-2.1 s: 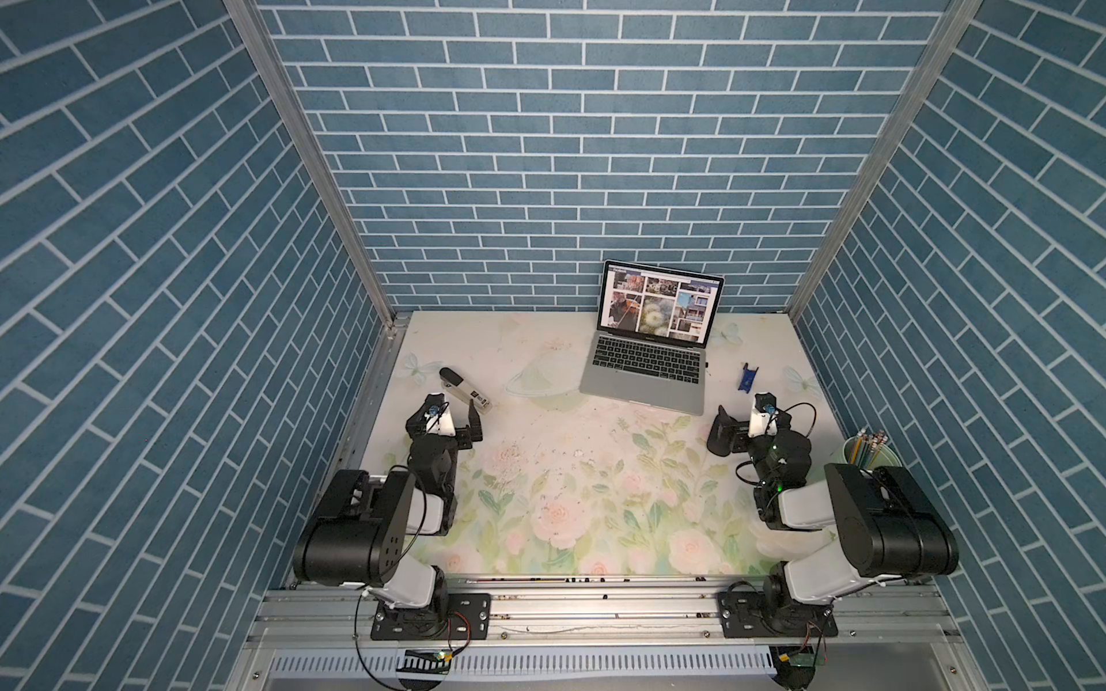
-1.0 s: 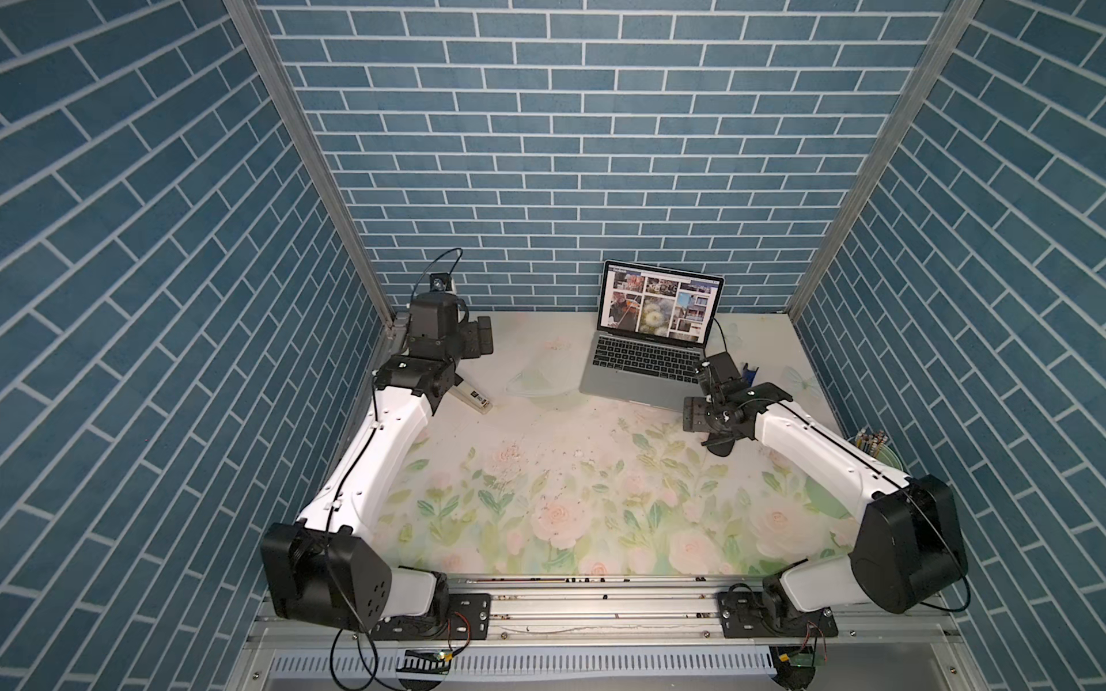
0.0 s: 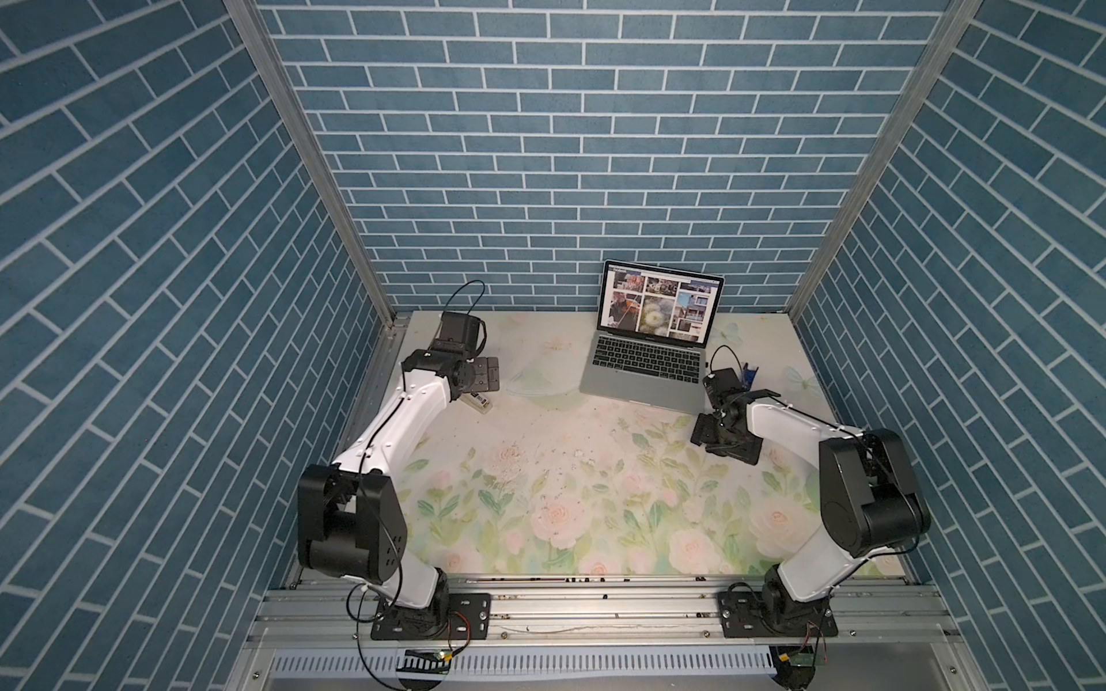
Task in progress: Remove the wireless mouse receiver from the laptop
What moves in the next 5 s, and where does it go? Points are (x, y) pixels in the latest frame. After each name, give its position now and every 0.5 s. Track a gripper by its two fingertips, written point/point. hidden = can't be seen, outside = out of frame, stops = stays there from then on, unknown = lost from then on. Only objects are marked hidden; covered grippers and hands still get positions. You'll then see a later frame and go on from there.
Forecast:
black wireless mouse: (722, 434) (722, 434) (722, 434) (722, 434) (697, 409) (630, 395) (617, 393) (618, 385) stops
robot's left gripper: (444, 379)/(489, 376) (446, 381)/(490, 378) (446, 386)/(490, 383) (450, 389)/(493, 386) (491, 370)/(529, 364) (585, 355)/(613, 349) (591, 359)/(620, 351) (600, 381)/(623, 368) (608, 376)/(624, 366) stops
robot's right gripper: (703, 440)/(743, 455) (702, 437)/(736, 449) (701, 440)/(733, 451) (705, 439)/(730, 448) (683, 427)/(709, 427) (620, 415)/(641, 402) (614, 417)/(634, 403) (611, 406)/(632, 392) stops

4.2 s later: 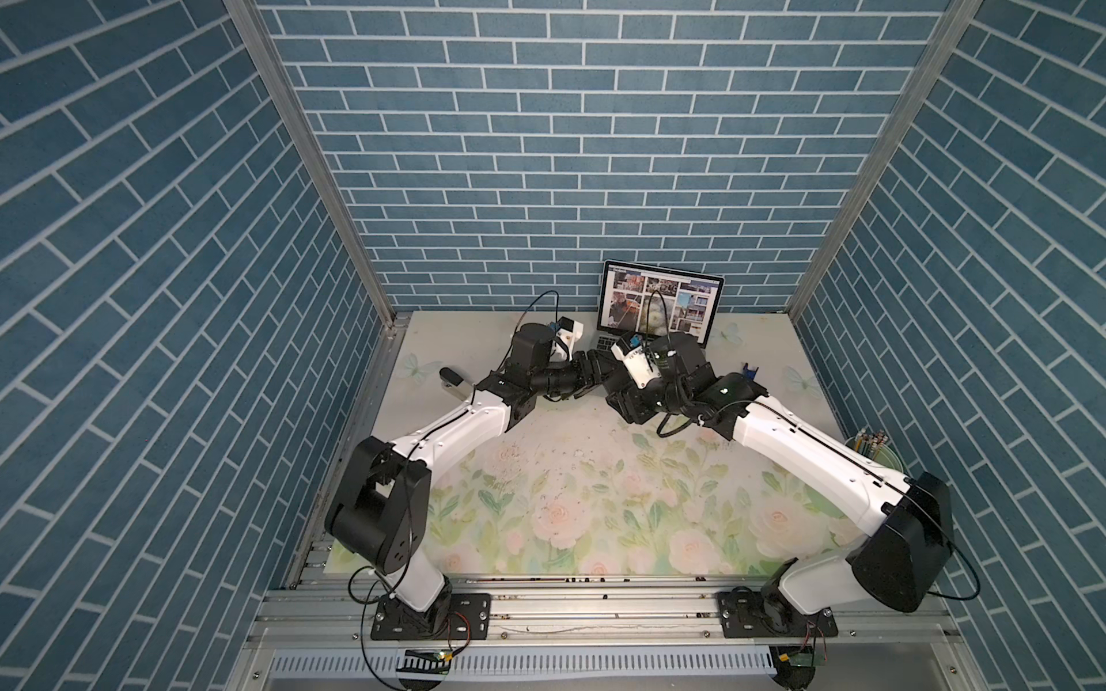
black wireless mouse: (617, 382) (617, 383) (617, 384) (615, 385) (611, 385) (608, 387) (608, 388) (607, 390) (607, 391) (607, 396) (608, 410)
robot's left gripper: (608, 376)/(622, 367) (610, 372)/(619, 366) (611, 372)/(618, 368) (610, 377)/(617, 373) (609, 374)/(617, 368) (605, 389)/(613, 382) (606, 388)/(614, 381) (606, 391)/(614, 384) (606, 392)/(613, 384) (603, 396)/(616, 382) (586, 388)/(612, 361)
robot's right gripper: (608, 399)/(629, 386) (608, 401)/(629, 387) (608, 403)/(628, 389) (605, 407)/(640, 384) (604, 445)/(636, 411) (603, 431)/(637, 398) (602, 427)/(629, 400) (607, 412)/(627, 394) (609, 407)/(621, 396) (609, 406)/(619, 396) (605, 414)/(614, 405)

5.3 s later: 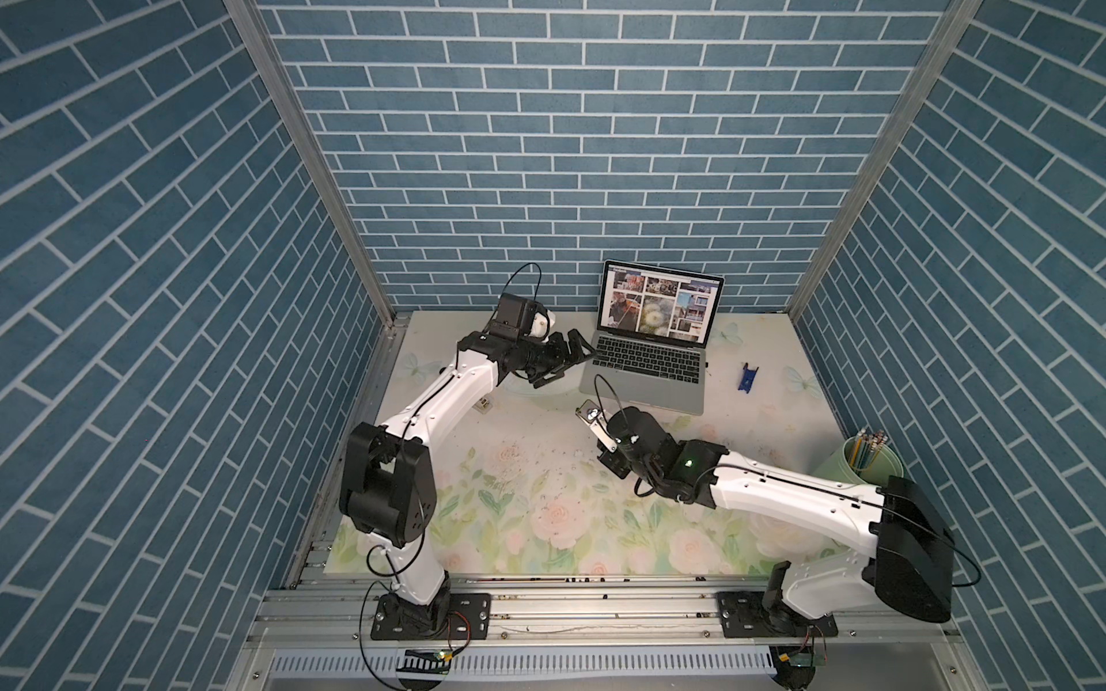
black wireless mouse: (612, 441) (607, 477) (603, 485) (599, 494) stops
robot's left gripper: (564, 372)/(594, 353) (493, 352)/(536, 343) (479, 370)/(523, 363) (483, 370)/(527, 363) (495, 381)/(537, 376) (501, 382)/(543, 377) (544, 353)/(580, 348) (574, 354)/(605, 348) (577, 361)/(606, 354) (579, 368)/(609, 364) (584, 372)/(615, 369)
robot's right gripper: (602, 433)/(610, 423) (608, 485)/(614, 482) (604, 512)/(608, 513) (600, 501)/(604, 503) (598, 497)/(609, 501) (614, 476)/(638, 475) (667, 399)/(700, 402) (692, 385)/(718, 393) (687, 381)/(713, 390) (684, 378)/(709, 387) (678, 374)/(702, 382)

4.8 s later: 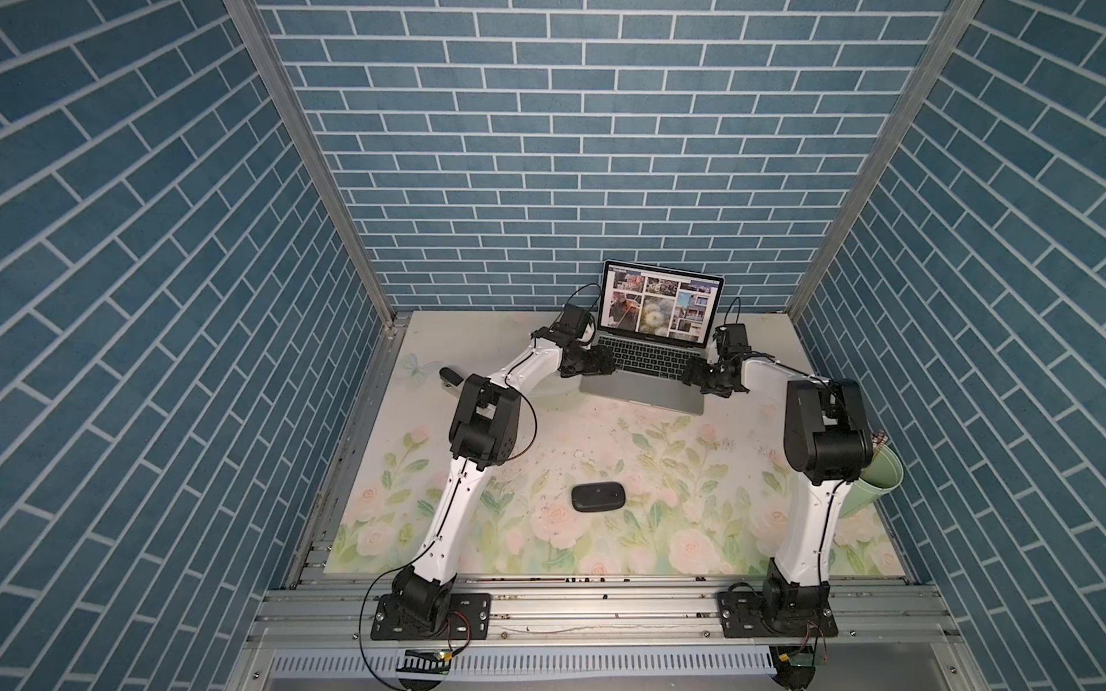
open silver laptop: (652, 339) (644, 339) (635, 341) (623, 347) (616, 354) (615, 362) (613, 366) stops
robot's left gripper: (584, 371)/(614, 369) (584, 374)/(615, 372) (572, 386)/(604, 385) (561, 399)/(595, 398) (553, 407)/(588, 406) (554, 418)/(589, 418) (553, 421)/(590, 422) (552, 421)/(590, 422) (552, 422)/(589, 425) (551, 418)/(589, 422) (551, 404)/(589, 406)
robot's right gripper: (681, 376)/(705, 385) (676, 372)/(700, 380) (662, 374)/(687, 380) (651, 379)/(676, 383) (645, 394)/(671, 397) (645, 398)/(671, 400) (644, 402)/(671, 404) (641, 402)/(671, 404) (635, 404)/(672, 405) stops

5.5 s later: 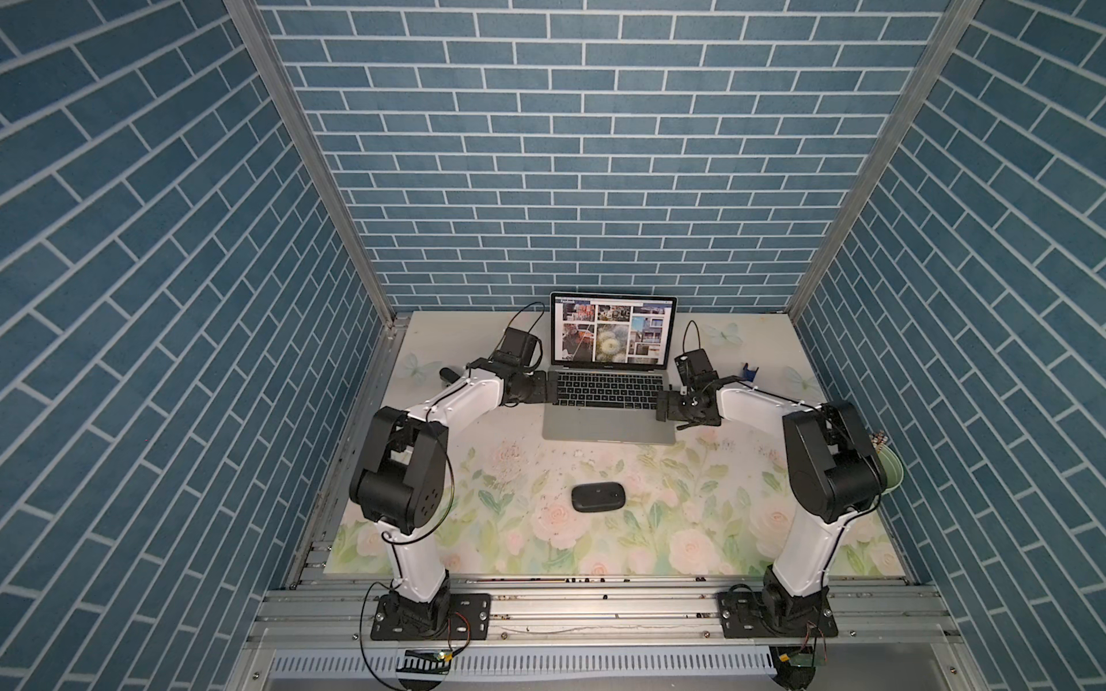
robot's left gripper: (517, 392)/(555, 390) (507, 396)/(544, 390) (510, 406)/(548, 399) (525, 418)/(561, 412) stops
robot's right gripper: (660, 410)/(698, 414) (674, 386)/(709, 378) (690, 397)/(699, 363) (680, 404)/(682, 376) (674, 401)/(675, 373) (672, 398)/(671, 376) (671, 400)/(670, 380) stops

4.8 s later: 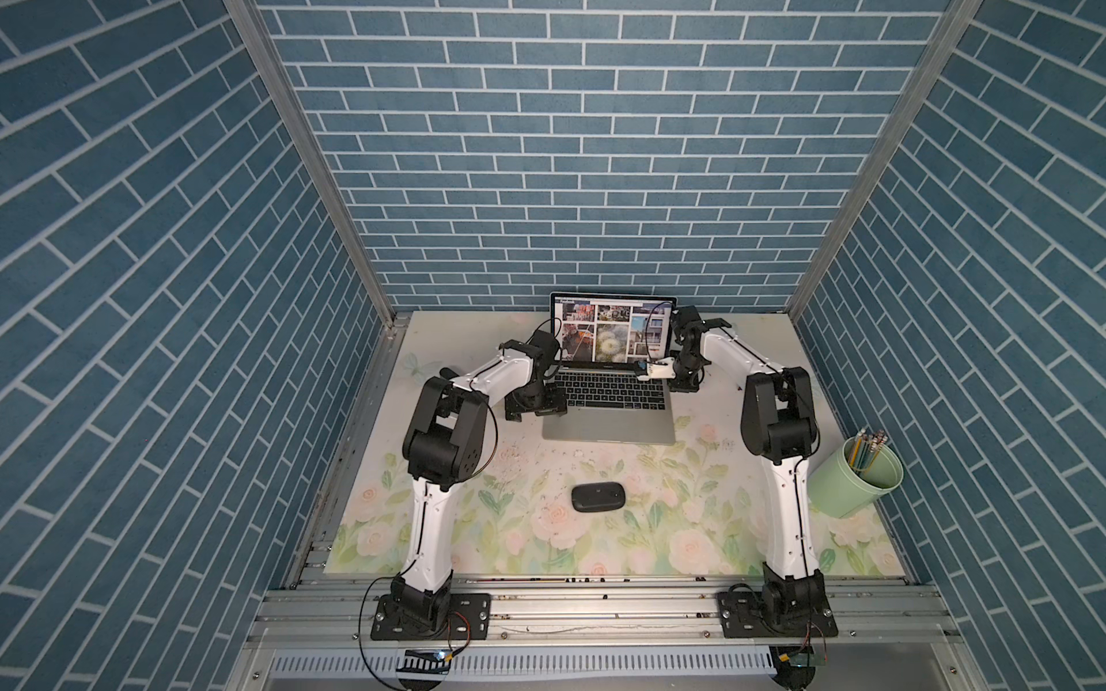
small black USB receiver: (670, 387) (671, 387) (679, 389) (693, 389) hidden hidden hidden hidden hidden hidden hidden
robot's left gripper: (522, 421)/(559, 417) (522, 421)/(559, 417) (522, 421)/(559, 417) (521, 419)/(559, 415) (507, 359)/(551, 354) (497, 391)/(541, 384) stops
robot's right gripper: (669, 392)/(669, 387) (671, 394)/(671, 389) (678, 394)/(678, 389) (701, 396)/(701, 391) (666, 411)/(665, 405) (636, 477)/(634, 470) (621, 489)/(621, 482) stops

